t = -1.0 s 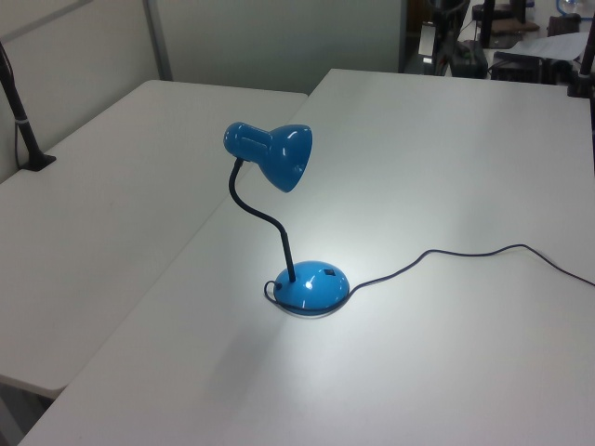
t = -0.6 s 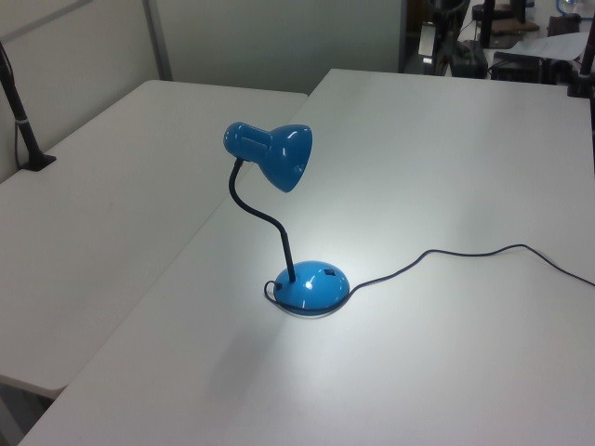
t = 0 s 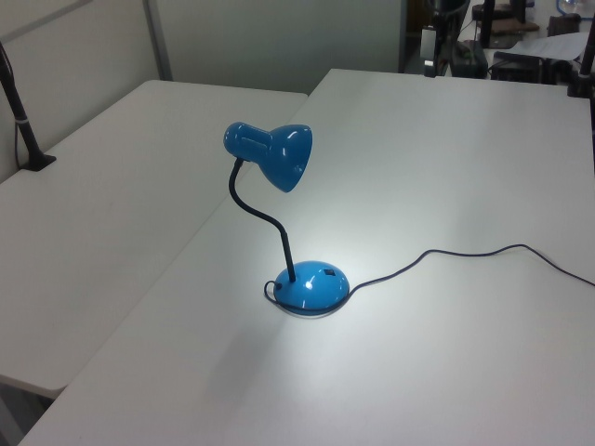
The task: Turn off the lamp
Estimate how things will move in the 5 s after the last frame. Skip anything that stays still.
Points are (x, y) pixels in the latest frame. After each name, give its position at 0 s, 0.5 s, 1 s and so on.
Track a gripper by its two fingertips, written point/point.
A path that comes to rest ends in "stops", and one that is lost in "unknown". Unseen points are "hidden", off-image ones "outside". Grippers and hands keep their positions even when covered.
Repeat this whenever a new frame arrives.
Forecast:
gripper: (446, 59)/(431, 76) (438, 73)/(437, 75) (436, 86)/(436, 86) (417, 153)/(417, 153) (395, 215)/(395, 215) (355, 254)/(355, 254) (331, 269)/(331, 269) (330, 269)/(331, 269) (328, 262)/(329, 263) (335, 272)/(335, 272) (336, 274)/(336, 274)

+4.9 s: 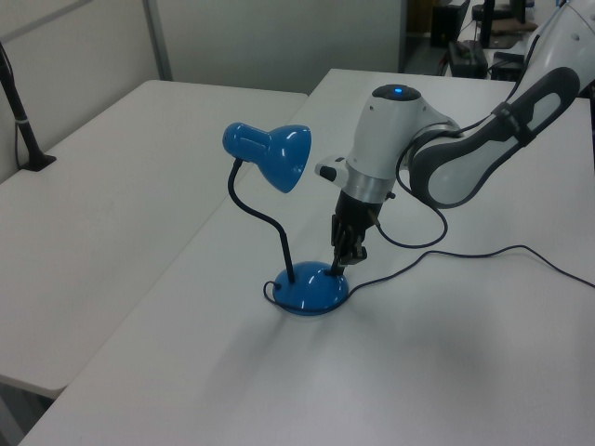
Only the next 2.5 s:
gripper: (336, 274)/(336, 274) (360, 261)/(360, 261) (408, 156)/(408, 156) (437, 87)/(437, 88) (439, 79)/(432, 87) (453, 61)/(436, 81)

